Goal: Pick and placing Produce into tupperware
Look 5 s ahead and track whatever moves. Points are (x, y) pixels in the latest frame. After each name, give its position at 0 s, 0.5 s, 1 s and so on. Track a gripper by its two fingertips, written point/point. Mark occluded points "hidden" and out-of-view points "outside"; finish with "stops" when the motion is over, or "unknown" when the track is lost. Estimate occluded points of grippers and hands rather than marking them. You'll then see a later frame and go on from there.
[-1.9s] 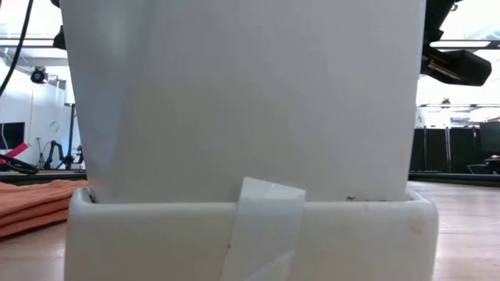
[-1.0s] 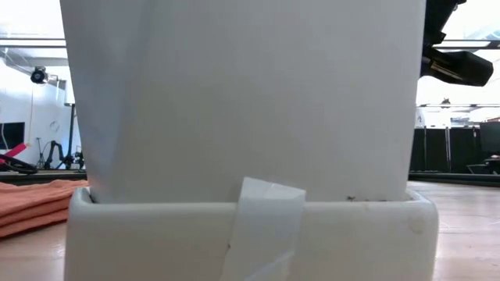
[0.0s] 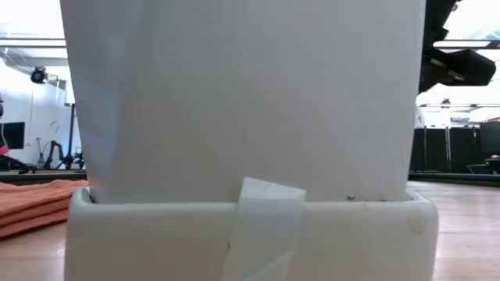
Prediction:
left gripper: outside (176, 82)/(199, 70) (180, 128)/(203, 116) (182, 142)/(203, 131) (184, 138)/(203, 126) (182, 123)/(202, 111) (177, 104)/(195, 92) (169, 83)/(184, 72) (160, 66)/(176, 59) stops
right gripper: (348, 121)/(324, 105) (342, 133)/(318, 117) (338, 155)/(314, 139) (320, 174)/(299, 160) (297, 182)/(280, 172) (284, 161)/(272, 153) (281, 101)/(270, 94) (281, 55)/(270, 47) outside outside outside

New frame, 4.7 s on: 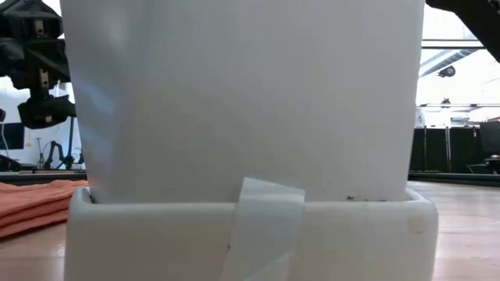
left gripper: (160, 66)/(176, 61) (162, 66)/(174, 62) (164, 66)/(172, 62) (164, 66)/(172, 62) (164, 66)/(172, 62) (164, 66)/(172, 62) (164, 66)/(172, 62) (164, 66)/(172, 62) (164, 66)/(172, 62) (163, 57)/(171, 53) (162, 40)/(170, 36)

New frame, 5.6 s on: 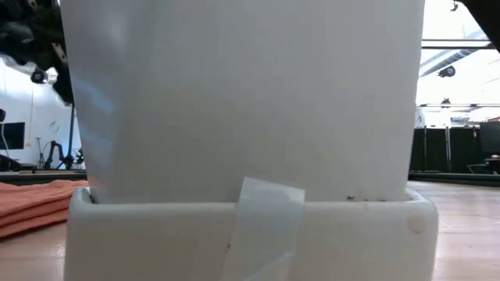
left gripper: (160, 20)/(168, 16) outside (148, 47)/(156, 43) (131, 104)/(139, 101) (129, 145)/(137, 142) (133, 162)/(141, 158) (130, 190)/(145, 184) (130, 192)/(151, 184) (136, 122)/(163, 111) outside outside

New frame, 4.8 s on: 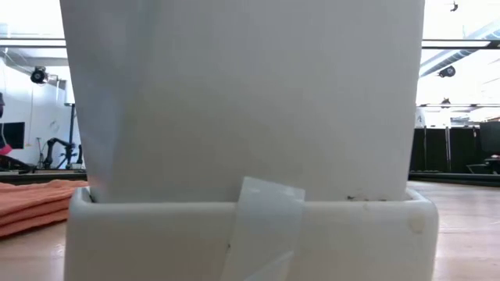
left gripper: outside (117, 23)/(145, 12) (119, 119)/(146, 107) (120, 173)/(147, 162) (119, 196)/(146, 184) (121, 190)/(148, 178) (116, 201)/(144, 188) (109, 222)/(135, 207) (110, 219)/(132, 207) (112, 217)/(130, 207) (116, 201)/(132, 193)

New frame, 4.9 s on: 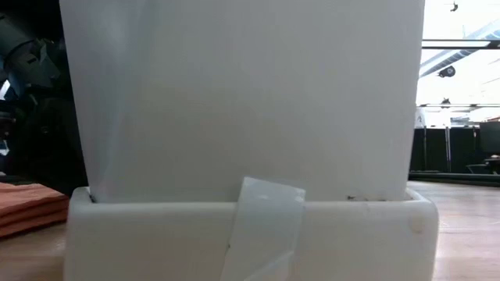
left gripper: (113, 215)/(129, 207) (129, 144)/(145, 137) (152, 43)/(168, 35) outside outside outside outside outside outside outside outside

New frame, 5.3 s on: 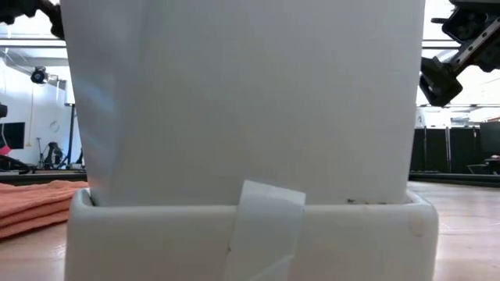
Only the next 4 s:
left gripper: outside outside (172, 32)/(191, 24) (172, 52)/(191, 44) (172, 55)/(191, 48) stops

